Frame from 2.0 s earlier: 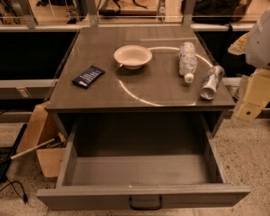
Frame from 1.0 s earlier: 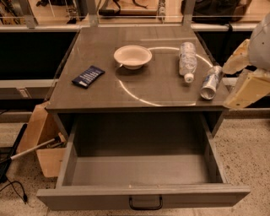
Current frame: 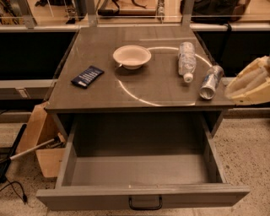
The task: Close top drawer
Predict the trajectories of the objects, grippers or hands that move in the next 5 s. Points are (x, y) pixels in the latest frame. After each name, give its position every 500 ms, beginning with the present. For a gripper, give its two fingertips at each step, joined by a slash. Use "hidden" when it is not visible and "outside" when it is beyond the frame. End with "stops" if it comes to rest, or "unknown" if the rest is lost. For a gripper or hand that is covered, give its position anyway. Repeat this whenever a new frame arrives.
yellow two-finger gripper: (226, 90)/(227, 97) (226, 98)/(227, 104) (231, 108)/(232, 113) (230, 117)/(231, 124) (228, 120)/(229, 128) (228, 126)/(229, 133) (228, 132)/(229, 140) (232, 163)/(232, 170) (233, 183)/(233, 190) (230, 195)/(231, 202) (226, 202)/(227, 211)

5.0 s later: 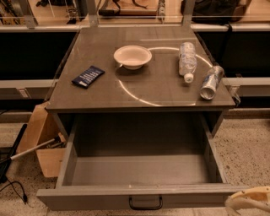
gray top drawer with black handle: (142, 162) (142, 162) (142, 162) (142, 162) (142, 162) (142, 162) (142, 162) (142, 162) (142, 162) (142, 160) (142, 156)
yellow two-finger gripper: (226, 202)/(227, 211) (222, 195)/(223, 202) (219, 187)/(219, 193) (219, 190)/(219, 195) (220, 196)/(221, 201) (216, 196)/(217, 201) (213, 197)/(214, 202) (210, 196)/(210, 201) (206, 194)/(207, 199) (205, 196)/(205, 200) (199, 190)/(200, 194)

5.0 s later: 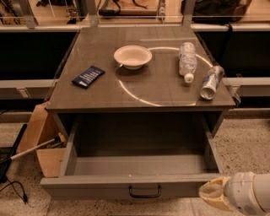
gray top drawer with black handle: (142, 156) (141, 149) (141, 142) (141, 141) (140, 137) (140, 132) (140, 128) stops
yellow two-finger gripper: (199, 190)/(200, 194) (194, 174)/(194, 178) (189, 158)/(189, 162) (188, 156)/(188, 160) (187, 148)/(187, 153) (187, 136)/(188, 139) (189, 124)/(189, 127) (190, 128)/(190, 132) (191, 132)/(191, 135) (190, 134)/(190, 137) (190, 136)/(190, 139)

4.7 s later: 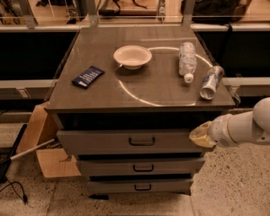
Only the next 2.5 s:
yellow two-finger gripper: (189, 134)/(189, 138) (190, 137)/(190, 140) (190, 140)/(190, 143) (190, 140)/(190, 143) (192, 137)/(188, 153) (194, 135)/(187, 162)

